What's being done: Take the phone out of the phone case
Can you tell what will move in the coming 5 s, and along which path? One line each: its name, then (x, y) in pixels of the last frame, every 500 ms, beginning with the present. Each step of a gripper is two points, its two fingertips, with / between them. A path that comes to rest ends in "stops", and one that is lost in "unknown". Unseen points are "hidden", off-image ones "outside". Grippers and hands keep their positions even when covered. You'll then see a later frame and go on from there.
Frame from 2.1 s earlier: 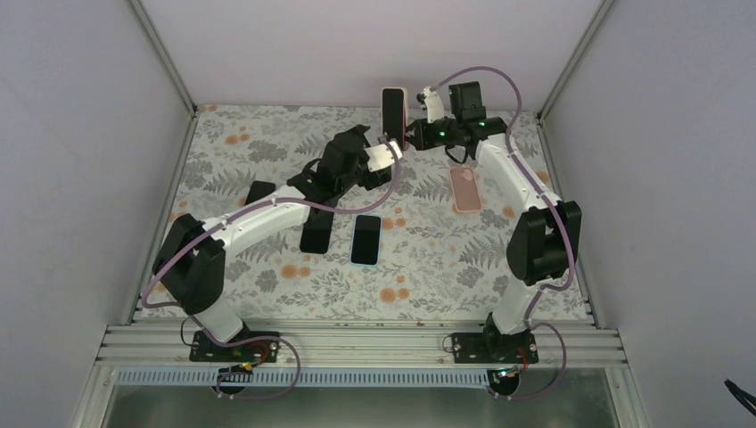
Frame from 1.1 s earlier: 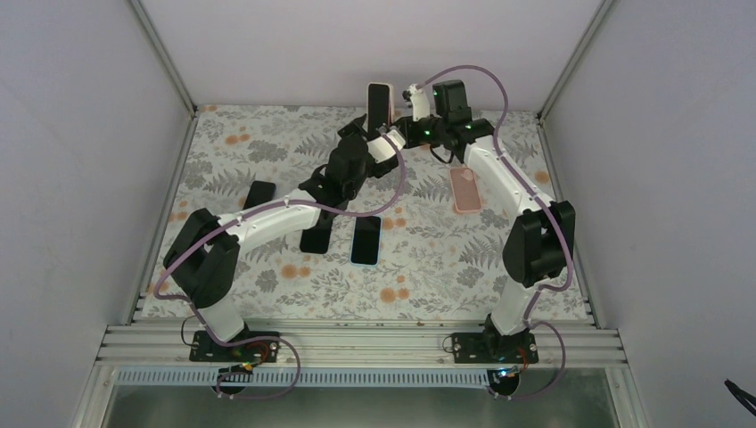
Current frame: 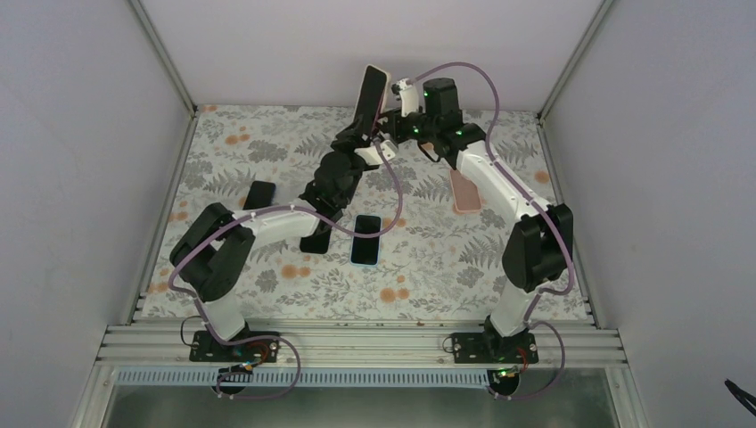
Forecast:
black phone with pink edge: (370, 100) (375, 97) (359, 107) (307, 135) (234, 175) (214, 203) (213, 211) (215, 209) hidden hidden hidden
beige phone case: (373, 100) (386, 104) (396, 118) (410, 153) (410, 184) (416, 195) (423, 197) stops
robot's left gripper: (361, 115)/(374, 128) (362, 115)/(364, 117) (347, 125)/(349, 126) (302, 148)/(303, 149) (223, 192)/(224, 193) (208, 226)/(209, 228) (207, 209)/(217, 233) (206, 185)/(222, 204) (235, 143)/(258, 173) (330, 149)/(333, 156) (363, 190)/(363, 190)
robot's right gripper: (373, 121)/(375, 121) (377, 121)/(379, 121) (405, 133)/(407, 132) (419, 167)/(421, 166) (424, 201)/(425, 200) (428, 211)/(430, 211) (432, 209)/(434, 208) (434, 216)/(459, 207) (429, 214)/(453, 197) (401, 249)/(403, 246) (375, 277)/(376, 276)

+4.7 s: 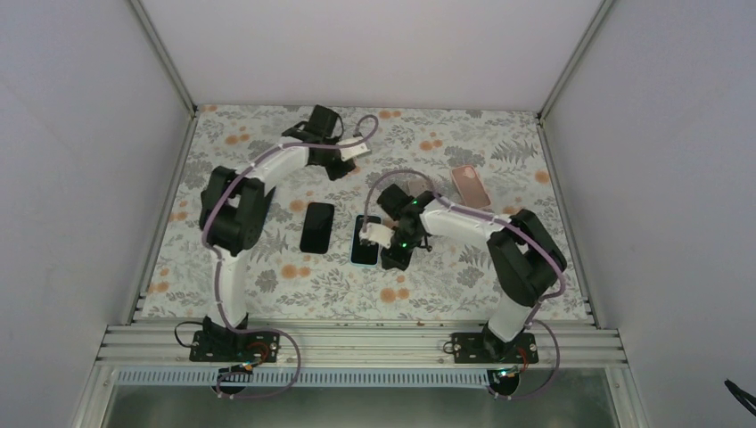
black phone with teal edge: (366, 239) (366, 237) (367, 235) (372, 234) (375, 233) (376, 233) (377, 232) (382, 231) (362, 214) (364, 214) (367, 203)
light blue phone case: (366, 240) (366, 238) (367, 236) (372, 235) (375, 234) (376, 234) (377, 233) (382, 232) (362, 214) (364, 214) (367, 202)
robot's left gripper: (354, 167)/(354, 167) (364, 201)/(364, 201) (356, 212)/(356, 212) (348, 224)/(348, 226) (333, 174)/(344, 202) (325, 170)/(339, 197) (326, 170)/(341, 196) (344, 184)/(352, 200) (349, 191)/(355, 201) (352, 206)/(352, 206) (354, 196)/(354, 198)
robot's right gripper: (385, 267)/(386, 266) (372, 274)/(372, 273) (381, 262)/(382, 261) (405, 249)/(406, 246) (387, 242)/(397, 212) (380, 248)/(389, 220) (379, 248)/(389, 218) (383, 241)/(392, 218) (365, 222)/(375, 196) (361, 218)/(374, 186) (396, 212)/(410, 178)

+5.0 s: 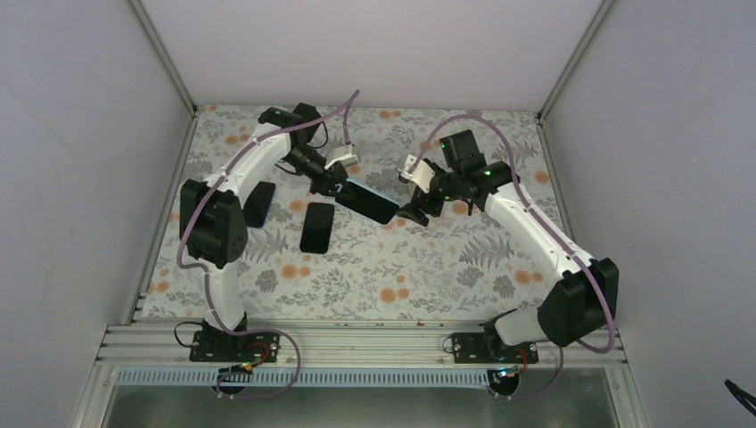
black phone with teal edge: (367, 202) (374, 201) (373, 201) (373, 200) (371, 197) (372, 201) (375, 216) (367, 218) (383, 163) (387, 110) (373, 106)
light blue phone case: (367, 201) (376, 200) (374, 200) (374, 199) (372, 196) (373, 200) (376, 215) (367, 218) (384, 163) (389, 110) (375, 106)
robot's left gripper: (354, 195)/(354, 197) (360, 194)/(360, 197) (360, 195)/(360, 198) (360, 195)/(360, 198) (359, 193)/(358, 196) (361, 197)/(361, 200) (367, 208)/(366, 211) (371, 187)/(369, 204) (366, 129)/(377, 173) (384, 129)/(405, 165) (375, 119)/(402, 149)
robot's right gripper: (398, 213)/(411, 179) (405, 215)/(410, 188) (413, 218)/(413, 193) (410, 211)/(412, 186) (408, 204)/(412, 181) (406, 200)/(414, 178) (393, 224)/(395, 199) (381, 221)/(381, 220) (404, 173)/(405, 172) (399, 121)/(401, 121) (379, 126)/(381, 125)

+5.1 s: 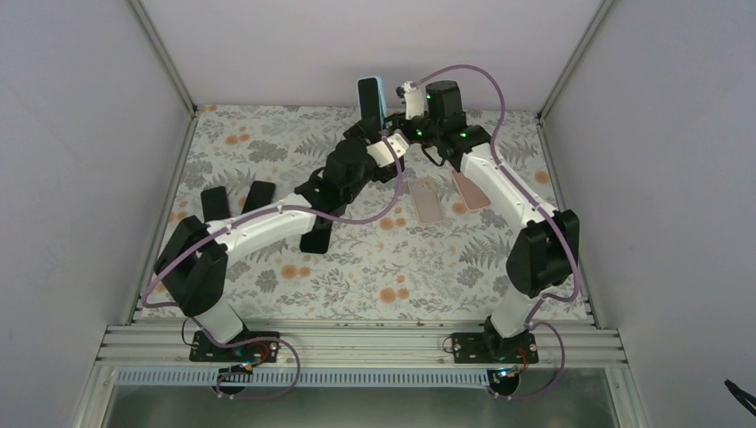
black phone with teal edge: (371, 106) (373, 104) (372, 103) (372, 102) (373, 102) (373, 101) (371, 100) (367, 100) (361, 95) stops
light blue phone case: (373, 106) (376, 104) (374, 103) (374, 102) (376, 102) (375, 101) (373, 100) (370, 100) (364, 95) (363, 95) (364, 101)
robot's left gripper: (374, 119)/(402, 150) (361, 118)/(388, 149) (351, 113)/(381, 142) (354, 110)/(384, 139) (356, 112)/(385, 142) (357, 113)/(386, 143) (354, 111)/(384, 138) (347, 109)/(376, 132) (352, 110)/(368, 124) (354, 115)/(361, 122) (352, 123)/(356, 127)
robot's right gripper: (380, 124)/(382, 123) (383, 120)/(385, 120) (382, 121)/(384, 120) (382, 121)/(384, 120) (384, 120)/(386, 119) (384, 119)/(386, 118) (381, 119)/(383, 118) (377, 115)/(380, 114) (369, 115)/(371, 114) (363, 120)/(365, 119) (361, 128)/(362, 126)

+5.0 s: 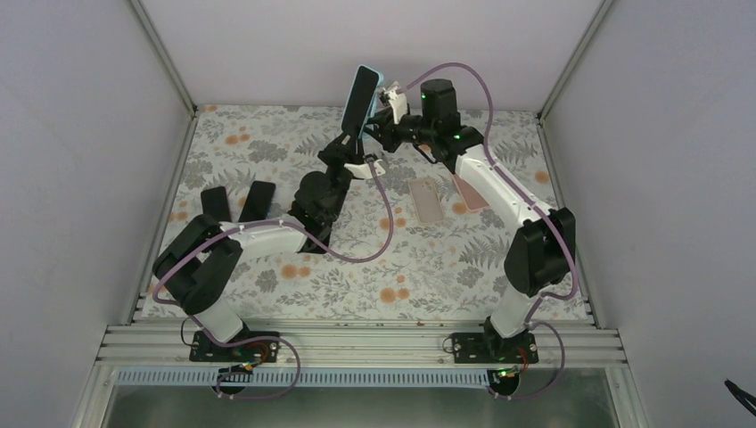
black phone with teal edge: (360, 100) (330, 83) (324, 117) (291, 179) (288, 209) (281, 215) (287, 208) (293, 204) (291, 206) (296, 209) (301, 203)
light blue phone case: (364, 102) (403, 124) (425, 148) (422, 209) (406, 230) (396, 233) stops
phone in black case: (317, 227) (317, 227) (317, 227) (317, 227) (317, 227) (317, 227) (317, 227) (317, 227) (317, 227) (323, 227) (338, 220)
robot's left gripper: (352, 123)/(356, 128) (328, 111)/(329, 111) (308, 137)/(310, 138) (272, 196)/(272, 197) (278, 218)/(278, 219) (272, 217)/(272, 223) (280, 198)/(278, 221) (287, 185)/(293, 208) (281, 196)/(284, 220) (303, 198)/(307, 228) (317, 195)/(322, 226)
robot's right gripper: (362, 128)/(363, 127) (410, 138)/(412, 137) (434, 166)/(436, 165) (434, 232)/(436, 231) (416, 246)/(417, 246) (405, 240)/(413, 235) (393, 237)/(410, 221) (385, 233)/(402, 214) (385, 232)/(402, 213) (384, 228)/(400, 209) (383, 225)/(400, 205)

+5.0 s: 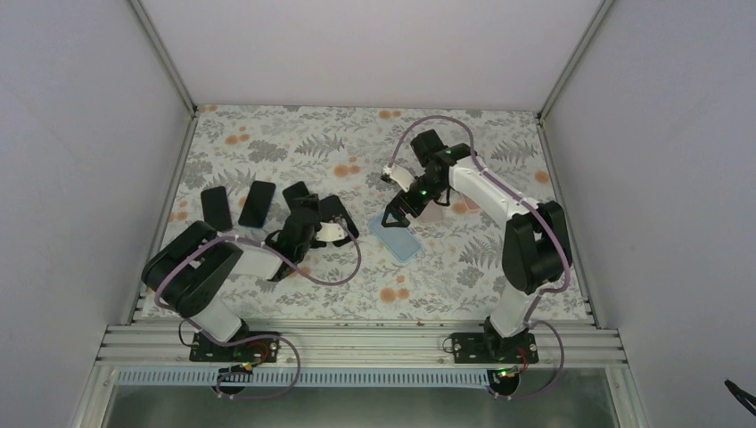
phone in black case: (338, 220) (344, 219) (343, 218) (342, 219) (339, 220) (336, 220) (340, 218) (350, 207) (338, 189) stops
robot's left gripper: (317, 195)/(321, 226) (305, 181)/(317, 214) (276, 144)/(302, 177) (280, 140)/(307, 172) (279, 143)/(306, 174) (280, 145)/(306, 176) (292, 141)/(316, 172) (307, 169)/(323, 184) (322, 176)/(329, 181) (326, 183)/(327, 184) (331, 188)/(331, 189)
robot's right gripper: (383, 225)/(400, 205) (387, 223)/(405, 201) (355, 230)/(370, 204) (345, 234)/(362, 209) (337, 240)/(354, 215) (333, 238)/(350, 211) (340, 230)/(353, 210) (356, 217)/(370, 195) (341, 193)/(357, 170) (338, 196)/(352, 173) (362, 188)/(382, 159)

